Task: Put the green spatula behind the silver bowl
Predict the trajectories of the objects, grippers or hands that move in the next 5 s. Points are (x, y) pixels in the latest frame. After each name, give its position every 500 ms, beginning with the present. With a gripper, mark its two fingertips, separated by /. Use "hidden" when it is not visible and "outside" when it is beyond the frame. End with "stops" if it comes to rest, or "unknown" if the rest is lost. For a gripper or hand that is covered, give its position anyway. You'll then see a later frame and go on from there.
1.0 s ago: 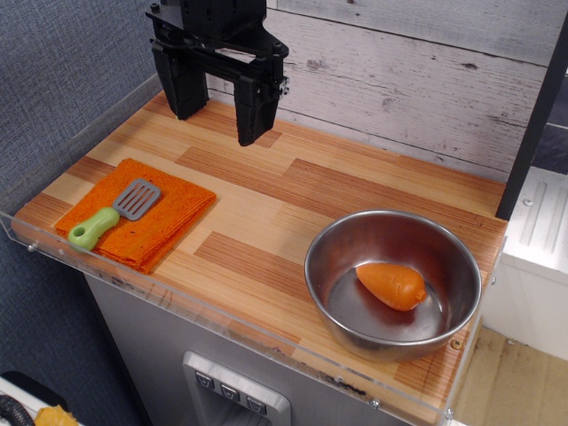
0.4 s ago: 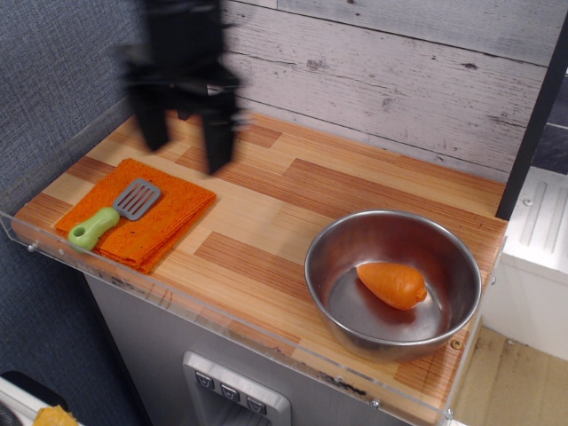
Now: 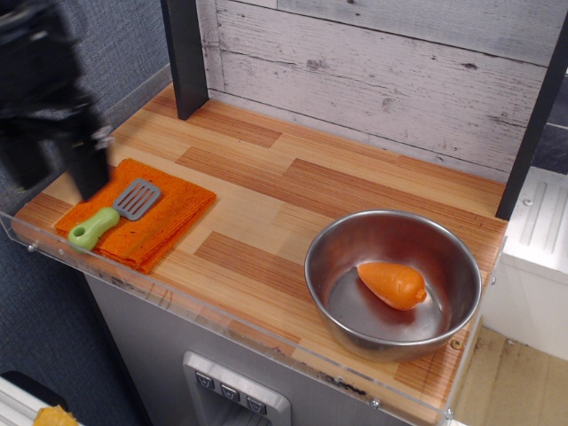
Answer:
green-handled gray spatula: (117, 212) (117, 212) (117, 212) (117, 212) (117, 212) (117, 213) (119, 215) (188, 186) (290, 138) (383, 136) (402, 154)
orange folded cloth: (137, 214) (137, 214) (137, 214) (137, 214) (137, 214) (137, 214) (138, 215) (149, 218) stops
black robot gripper: (29, 187)/(90, 198) (34, 205)/(80, 230) (61, 197)/(102, 223) (73, 196)/(115, 223) (77, 208)/(120, 235) (92, 220)/(116, 237) (97, 224)/(117, 238) (165, 195)/(189, 207) (271, 150)/(298, 159) (363, 149)/(393, 161) (382, 170)/(413, 180)

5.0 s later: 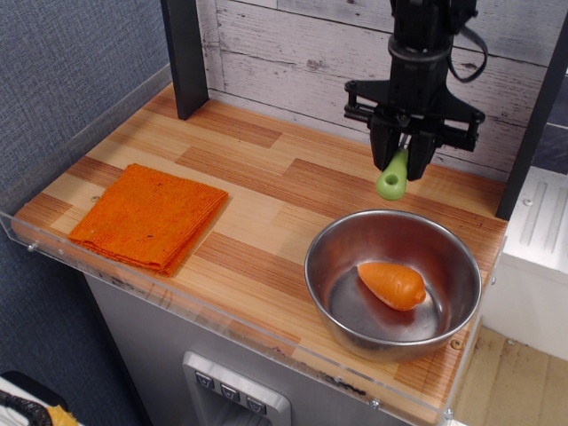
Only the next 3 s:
green-handled gray spatula: (402, 154) (412, 171) (410, 194) (408, 207) stops
black robot gripper: (382, 170)/(413, 180) (393, 186)/(423, 196) (392, 210)/(421, 219) (378, 213)/(431, 227) (370, 209)/(435, 226) (345, 173)/(415, 186) (279, 108)/(352, 120)

